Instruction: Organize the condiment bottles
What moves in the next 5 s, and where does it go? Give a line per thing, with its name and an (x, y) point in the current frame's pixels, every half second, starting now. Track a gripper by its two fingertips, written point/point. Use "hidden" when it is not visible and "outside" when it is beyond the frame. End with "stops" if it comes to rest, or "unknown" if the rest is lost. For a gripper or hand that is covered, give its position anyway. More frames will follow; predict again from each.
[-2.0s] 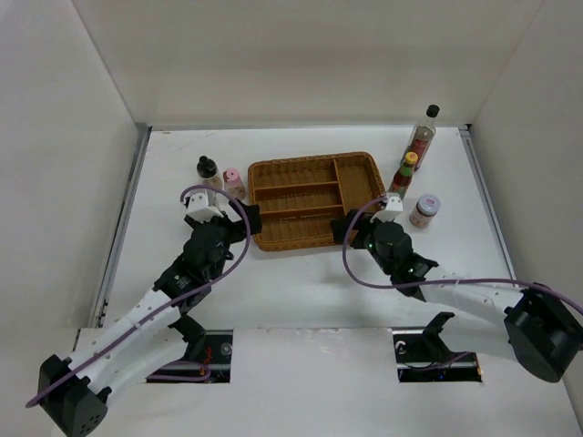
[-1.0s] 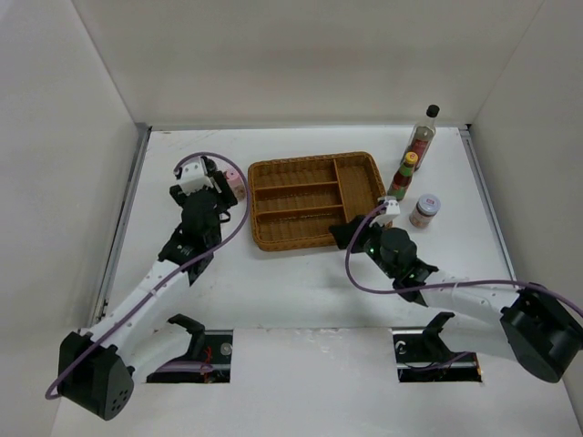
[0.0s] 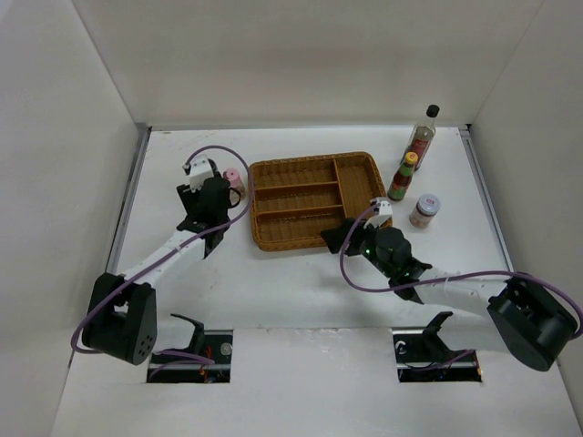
silver-capped shaker with blue label: hidden (250, 184) (272, 171) (278, 168) stops
pink-capped spice bottle: (234, 184) hidden (234, 184) (234, 184) hidden hidden hidden (265, 190) hidden (271, 197) (271, 197)
robot's left gripper: (194, 199)/(212, 193) (201, 180)/(222, 173) (261, 147)/(280, 145) (260, 155)/(286, 152) (231, 157)/(261, 150) (220, 179)/(245, 172) (225, 175)/(238, 172) (247, 169)/(262, 166) (264, 188)/(281, 187) (236, 173)/(266, 167) (196, 174)/(221, 163)
robot's right gripper: (321, 231)/(340, 230) (327, 226)/(345, 225) (335, 223)/(343, 223) (334, 223)/(347, 223) (335, 224)/(349, 224) stops

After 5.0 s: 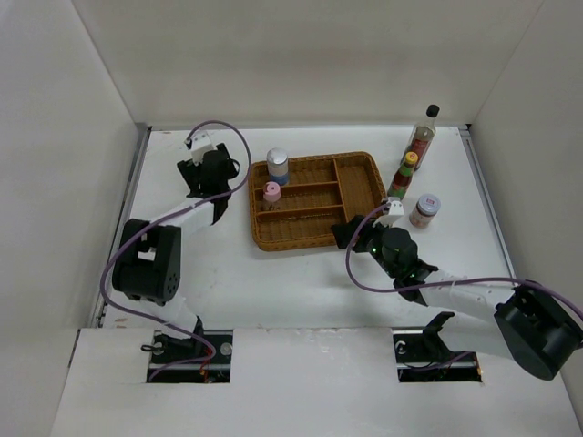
tall glass bottle with red label: (421, 138) (421, 138) (421, 138) (421, 138) (421, 138) (421, 138) (421, 138) (421, 138) (421, 138) (420, 135) (415, 114)
robot's left gripper: (196, 174)/(221, 163) (197, 168)/(215, 161) (199, 180)/(216, 172) (222, 191)/(244, 186) (252, 205)/(273, 204) (261, 214)/(284, 215) (239, 193)/(271, 190) (199, 216)/(226, 201) (203, 213)/(228, 198) stops
robot's right gripper: (332, 226)/(352, 225) (331, 226)/(351, 226) (332, 225)/(352, 225) (336, 223)/(337, 223) (344, 217)/(344, 217) (371, 203)/(383, 205) (412, 150)/(441, 163) (418, 116)/(446, 127) (420, 109)/(444, 117) (428, 114)/(439, 117) (430, 91)/(442, 94)

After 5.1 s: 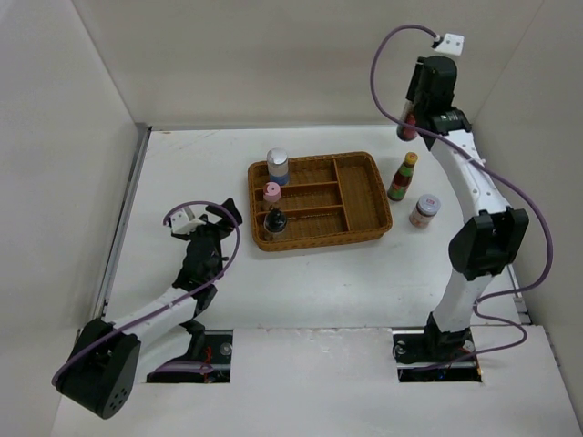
tall glass bottle with red label: (414, 109) (349, 134) (321, 151) stops
yellow-capped sauce bottle: (403, 178) (403, 178) (403, 178) (403, 178) (403, 178) (403, 178) (403, 177) (398, 176) (360, 173) (333, 177) (324, 179)
robot's right gripper: (418, 82)/(430, 84) (330, 93)/(342, 92) (314, 121)/(325, 119) (310, 132)/(325, 132) (326, 126)/(354, 127) (400, 143)/(429, 153) (402, 152)/(418, 157) (412, 147)/(424, 151) (360, 145)/(372, 147) (334, 151)/(346, 151) (322, 157)/(334, 157)

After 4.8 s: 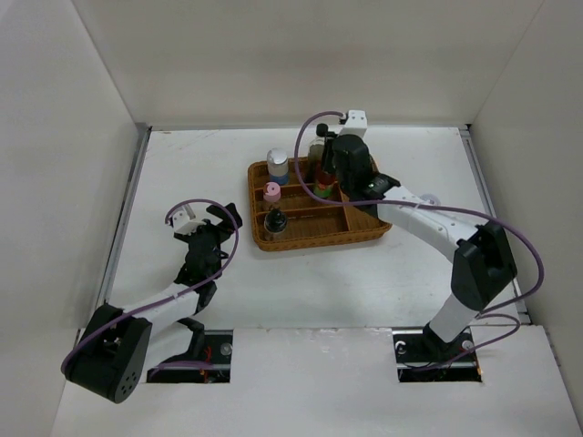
short jar with pale lid: (424, 210) (424, 210) (424, 210) hidden (424, 210) (415, 197) hidden hidden (358, 168) stops
robot's right gripper: (325, 150)/(337, 150) (316, 165)/(330, 164) (338, 156)/(366, 157) (421, 186)/(450, 201) (421, 197)/(444, 210) (417, 196)/(437, 206) (361, 144)/(381, 149) (352, 162)/(371, 166) (356, 142)/(382, 150) (414, 187)/(436, 205) (416, 185)/(434, 203)

